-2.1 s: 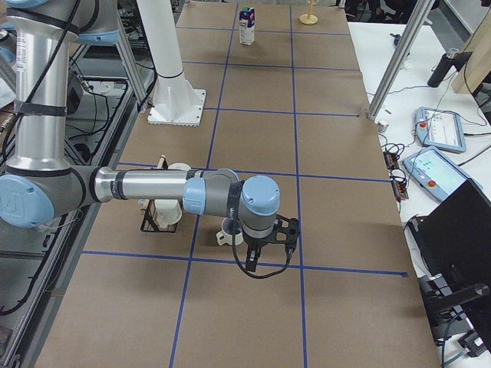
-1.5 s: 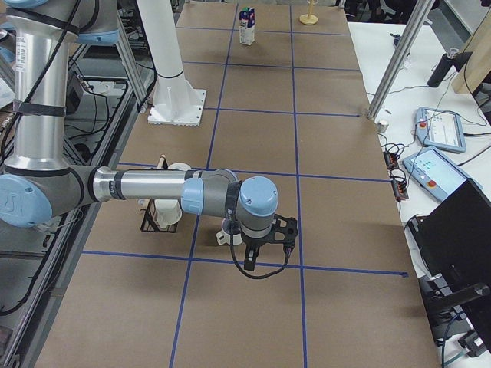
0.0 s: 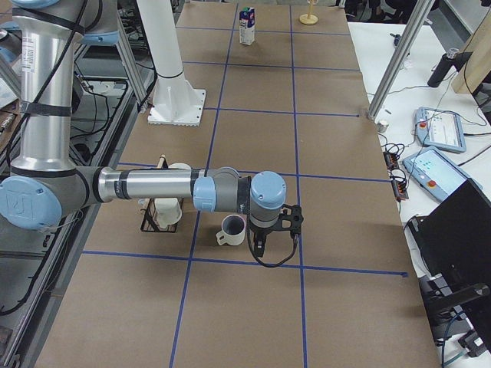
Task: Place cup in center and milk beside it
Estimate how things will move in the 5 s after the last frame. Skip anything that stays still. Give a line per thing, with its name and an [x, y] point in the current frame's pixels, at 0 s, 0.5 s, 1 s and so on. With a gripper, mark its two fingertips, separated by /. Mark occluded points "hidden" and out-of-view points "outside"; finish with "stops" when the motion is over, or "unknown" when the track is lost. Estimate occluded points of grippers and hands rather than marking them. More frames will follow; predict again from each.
white mug with dark interior: [232, 231] [232, 231] [232, 231] [232, 231] [239, 221] [259, 193] [279, 164] [289, 135] [296, 108] stops
robot's right gripper: [261, 223]/[259, 250] [255, 216]/[258, 240] [240, 217]/[244, 240] [234, 226]/[238, 249] [237, 232]/[239, 243] [253, 216]/[253, 217] [283, 174]/[283, 175] [298, 133]/[298, 134] [298, 108]/[298, 108] [303, 101]/[302, 102] [296, 104]/[296, 105]

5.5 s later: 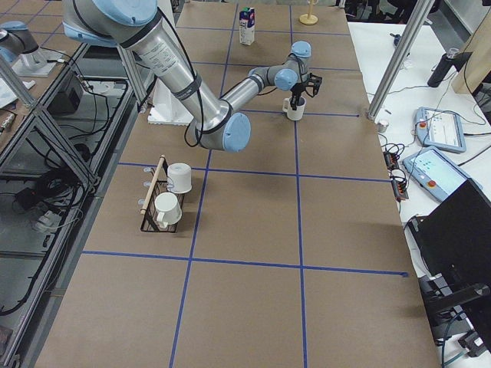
robot's left gripper: outside outside outside outside outside/[249, 3] [253, 0]/[247, 7] [254, 3]/[248, 9] [254, 4]/[248, 11] [252, 8]/[246, 14] stops
robot's right gripper: [296, 107]/[295, 109] [302, 95]/[298, 107] [303, 105]/[300, 120] [301, 121]/[300, 138] [302, 126]/[300, 143] [301, 129]/[299, 146] stops

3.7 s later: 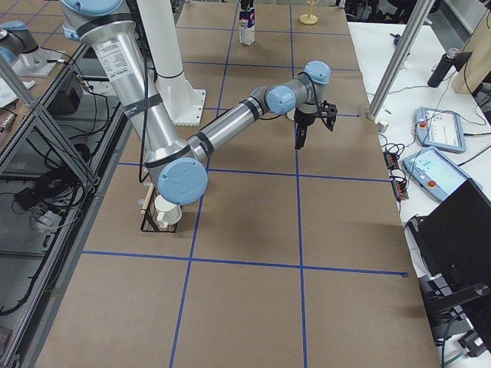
blue and white milk carton: [247, 26] [248, 26] [249, 27] [249, 27] [265, 26] [279, 37] [287, 52] [292, 68] [296, 82] [296, 84] [296, 86]
robot's left gripper: [253, 5]/[247, 12] [252, 10]/[246, 15] [251, 12]/[247, 16] [253, 12]/[250, 14] [268, 9]/[265, 12] [285, 16]/[284, 20] [297, 48]/[298, 53] [299, 63]/[300, 67] [300, 69]/[301, 74] [298, 73]/[299, 78] [301, 62]/[303, 71]

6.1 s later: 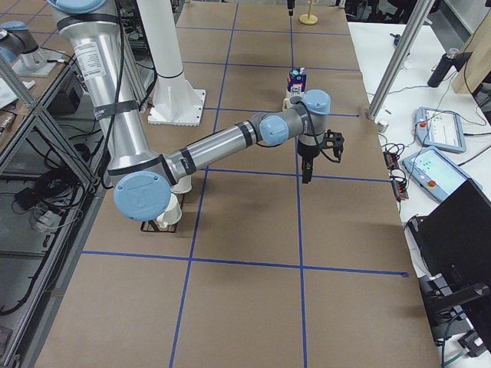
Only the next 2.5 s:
robot's left gripper: [295, 5]/[293, 12] outside outside stops
robot's right gripper: [305, 163]/[305, 182] [302, 200]/[302, 223] [293, 222]/[294, 248] [291, 231]/[289, 258] [288, 234]/[286, 260] [288, 235]/[286, 261]

